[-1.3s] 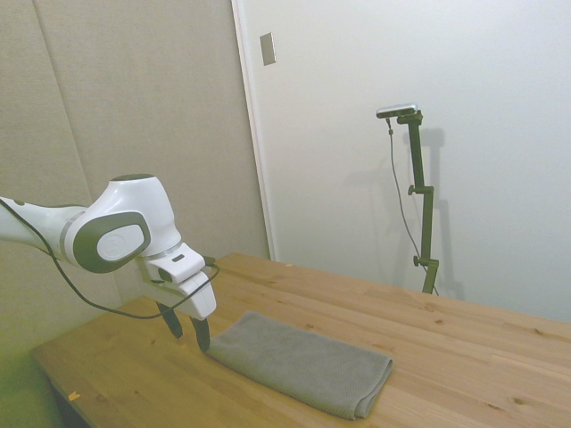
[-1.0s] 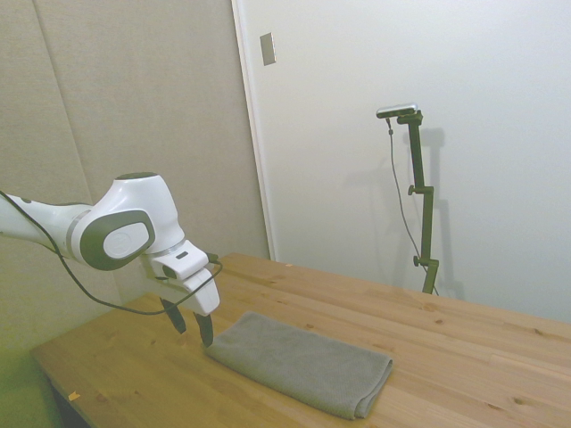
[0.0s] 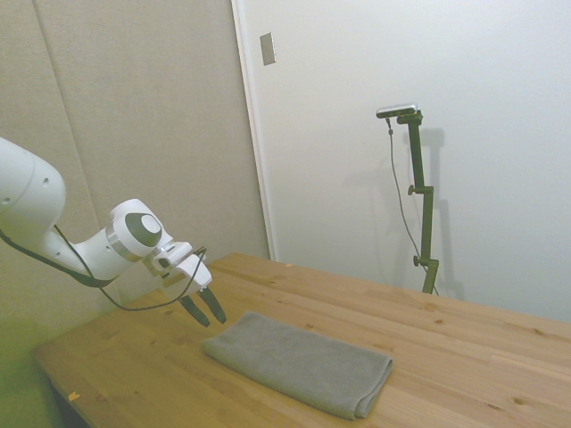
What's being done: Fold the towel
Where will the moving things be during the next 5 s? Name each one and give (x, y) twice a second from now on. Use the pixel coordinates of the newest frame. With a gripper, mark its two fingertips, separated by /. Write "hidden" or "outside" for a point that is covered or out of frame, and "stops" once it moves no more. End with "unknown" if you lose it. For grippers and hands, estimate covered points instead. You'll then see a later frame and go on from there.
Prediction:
gray towel: (300, 364) (300, 364) (300, 363) (302, 363) (305, 364) (308, 364) (310, 361) (313, 356) (320, 359) (326, 364) (338, 371)
gripper: (222, 319)/(208, 322) (231, 325)/(217, 330) (248, 330)/(235, 336) (254, 334)/(240, 338) (251, 338)/(243, 340) (251, 338)/(249, 338) (258, 323)/(258, 323) (274, 311)/(274, 311) (293, 328)/(293, 327) (306, 335)/(305, 335) (330, 349)/(330, 349)

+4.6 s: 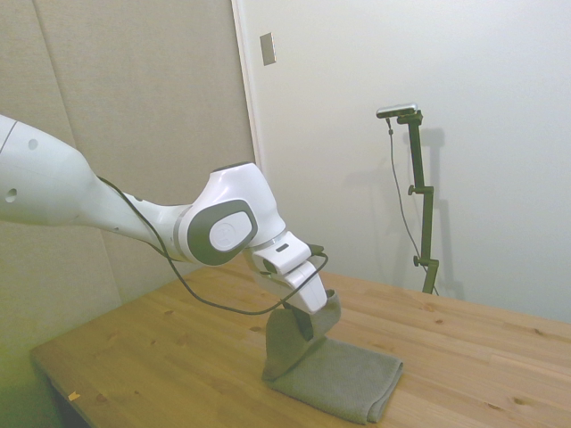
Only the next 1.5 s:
gray towel: (327, 365) (339, 371) (342, 375) (344, 381)
gripper: (310, 337)/(310, 337) (333, 352)/(333, 352) (334, 347)/(334, 347) (331, 335)/(321, 328)

